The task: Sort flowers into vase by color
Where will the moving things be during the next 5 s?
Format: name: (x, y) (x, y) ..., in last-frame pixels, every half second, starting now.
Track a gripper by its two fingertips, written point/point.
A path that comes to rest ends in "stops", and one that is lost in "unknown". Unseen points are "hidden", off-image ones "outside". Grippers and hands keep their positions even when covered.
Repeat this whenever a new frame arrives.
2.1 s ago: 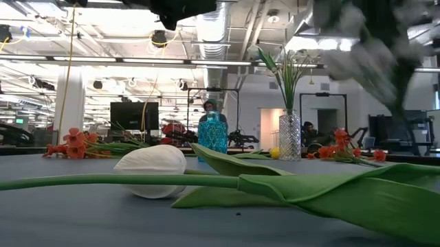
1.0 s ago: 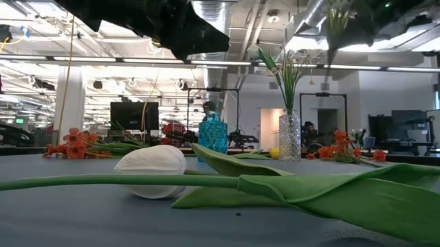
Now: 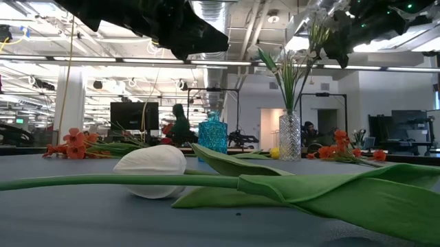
white blossom sprig: (311, 57) (310, 58) (307, 60) (305, 67) (302, 73) (300, 79) (297, 83) (295, 87) stops
white tulip: (276, 86) (276, 86) (276, 86) (283, 86) (289, 85) (296, 85) (290, 86) (284, 87) (281, 87) (279, 85) (277, 84)
robot's right gripper: (308, 56)/(309, 57) (307, 56)/(307, 56) (305, 59)/(305, 59) (297, 69)/(297, 69) (296, 72)/(297, 73) (299, 78)/(299, 79) (291, 95)/(291, 96) (291, 95)/(293, 97) (303, 88)/(306, 92) (308, 77)/(311, 82) (305, 83)/(308, 86)

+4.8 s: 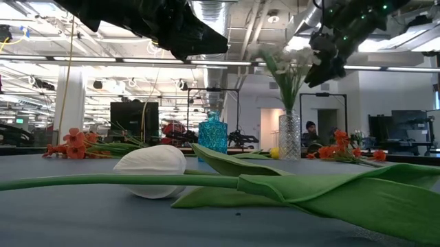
robot's left gripper: (227, 49)/(227, 45) (227, 49)/(227, 44) (227, 51)/(226, 46) (226, 51)/(226, 46) (226, 51)/(226, 46) (226, 51)/(226, 46) (226, 51)/(226, 46) (226, 53)/(225, 48) (225, 55)/(224, 50) (225, 59)/(225, 55) (225, 60)/(225, 56)
robot's right gripper: (304, 82)/(308, 86) (299, 89)/(300, 90) (295, 92)/(302, 98) (293, 88)/(303, 97) (295, 91)/(306, 99) (300, 95)/(302, 96) (301, 94)/(302, 94) (299, 89)/(299, 89) (317, 69)/(318, 69) outside outside/(344, 2)

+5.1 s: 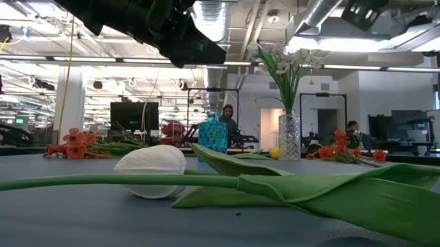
white tulip: (244, 178) (244, 178) (244, 178) (244, 178) (244, 178) (244, 178) (244, 178) (301, 67) (357, 23) (347, 18) (332, 31)
robot's left gripper: (225, 60)/(225, 56) (215, 33)/(209, 20) (219, 31)/(218, 18) (215, 33)/(213, 19) (211, 35)/(207, 21) (208, 38)/(204, 26) (207, 45)/(203, 34) (211, 45)/(208, 38) (209, 91)/(207, 90) (211, 73)/(209, 72) (225, 66)/(224, 63)
robot's right gripper: (349, 2)/(348, 4) (376, 9)/(373, 12) outside (374, 108)/(365, 114) (350, 151)/(322, 165) (367, 205)/(340, 205) (345, 222)/(336, 218) (318, 83)/(318, 83) outside (333, 2)/(333, 2) (329, 40)/(329, 40)

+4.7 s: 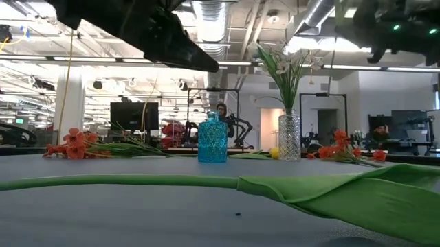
white tulip: (338, 24) (326, 37) (313, 50) (301, 62) (300, 63) (299, 64) (295, 65) (291, 72) (288, 78) (285, 81) (284, 82)
robot's left gripper: (218, 69)/(217, 67) (225, 68)/(225, 65) (223, 72)/(222, 70) (223, 72)/(222, 70) (223, 73)/(222, 71) stops
robot's right gripper: (335, 29)/(335, 29) (324, 40)/(324, 40) (308, 41)/(308, 41) (303, 50)/(303, 50) (302, 47)/(302, 47) (298, 55)/(298, 55) (293, 58)/(293, 58) (290, 69)/(290, 69) (288, 77)/(288, 77) (288, 80)/(288, 80) (291, 88)/(291, 88)

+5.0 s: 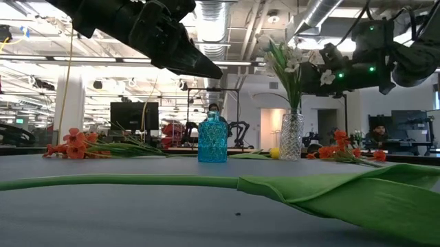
clear glass vase: (291, 135) (290, 136) (290, 136) (290, 136) (293, 135) (297, 134) (297, 135) (298, 137) (297, 141) (291, 147) (289, 150)
white blossom sprig: (296, 91) (294, 91) (292, 91) (292, 91) (302, 88) (314, 85) (318, 83) (342, 87) (366, 105) (365, 131) (364, 139)
white tulip: (284, 82) (289, 85) (292, 86) (294, 86) (301, 84) (311, 82) (311, 80) (337, 87) (372, 113) (374, 141) (375, 150)
white tulip: (284, 82) (280, 83) (278, 84) (278, 84) (289, 81) (302, 77) (307, 77) (327, 82) (346, 104) (344, 141) (344, 154)
white blossom sprig: (289, 89) (288, 89) (287, 89) (287, 89) (297, 87) (309, 85) (312, 83) (334, 88) (357, 108) (356, 136) (356, 145)
robot's left gripper: (221, 76)/(220, 74) (222, 74)/(221, 72) (222, 75)/(221, 73) (222, 75)/(221, 73) (222, 75)/(221, 73) (217, 78)/(215, 76) (167, 81)/(163, 79) (142, 63)/(136, 57) (146, 46)/(141, 38) (186, 55)/(184, 49) (219, 66)/(220, 66)
robot's right gripper: (291, 88)/(291, 88) (291, 90)/(292, 91) (291, 88)/(293, 89) (297, 88)/(301, 89) (301, 83)/(310, 86) (319, 76)/(328, 79) (328, 60)/(336, 70) (326, 58)/(333, 71) (324, 64)/(332, 74) (324, 65)/(332, 75) (319, 103)/(326, 107)

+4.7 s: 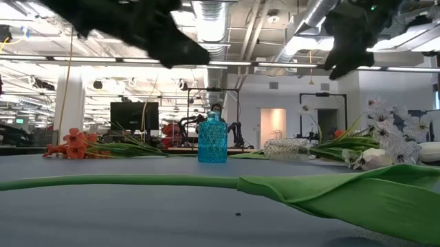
clear glass vase: (289, 150) (289, 150) (289, 150) (288, 149) (283, 149) (279, 149) (277, 149) (275, 149) (274, 148) (279, 139) (277, 99)
white blossom sprig: (364, 139) (364, 139) (364, 139) (362, 140) (356, 141) (351, 142) (350, 142) (350, 142) (351, 141) (362, 128) (364, 82)
white tulip: (375, 150) (375, 150) (375, 150) (373, 150) (369, 150) (365, 149) (364, 148) (363, 148) (363, 149) (374, 136) (369, 89)
white tulip: (344, 154) (344, 154) (344, 154) (342, 154) (338, 154) (335, 154) (334, 154) (333, 154) (333, 153) (346, 140) (353, 95)
white blossom sprig: (356, 145) (356, 145) (356, 145) (354, 145) (349, 146) (344, 146) (344, 146) (343, 146) (344, 146) (355, 133) (357, 87)
robot's left gripper: (211, 61)/(210, 57) (219, 68)/(220, 67) (220, 70)/(221, 68) (215, 78)/(216, 76) (215, 78)/(215, 76) (215, 78)/(215, 76) (213, 80)/(212, 78) (213, 81)/(212, 78) stops
robot's right gripper: (324, 70)/(330, 80) (317, 117)/(327, 122) (307, 134)/(318, 139) (299, 146)/(310, 150) (300, 157)/(311, 160) (295, 147)/(301, 149) (293, 147)/(301, 149) (285, 150)/(297, 154) (287, 155)/(298, 158) (300, 145)/(307, 148) (299, 94)/(304, 98)

